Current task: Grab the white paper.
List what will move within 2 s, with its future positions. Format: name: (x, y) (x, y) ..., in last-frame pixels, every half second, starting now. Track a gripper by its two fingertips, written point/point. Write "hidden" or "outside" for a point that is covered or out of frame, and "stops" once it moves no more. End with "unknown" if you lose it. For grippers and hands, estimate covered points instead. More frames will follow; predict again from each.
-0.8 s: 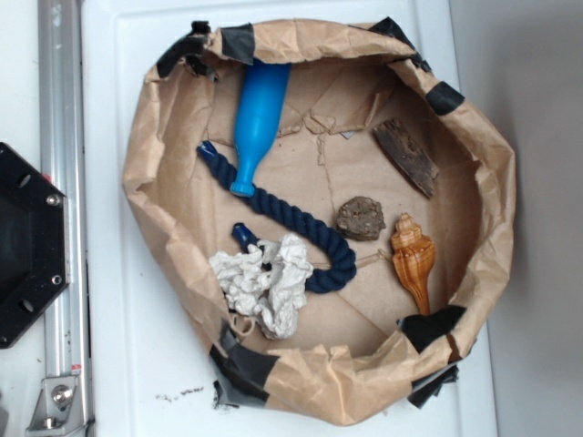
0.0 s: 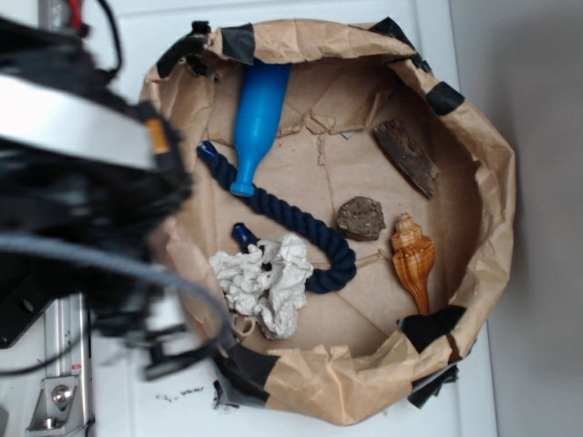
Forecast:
crumpled white paper: (265, 283) (265, 283) (265, 283) (260, 271) (260, 209)
black robot gripper: (114, 223)/(105, 287) (188, 229)/(201, 283) (262, 235)/(297, 280) (267, 238)/(290, 275) (260, 182)/(284, 228)

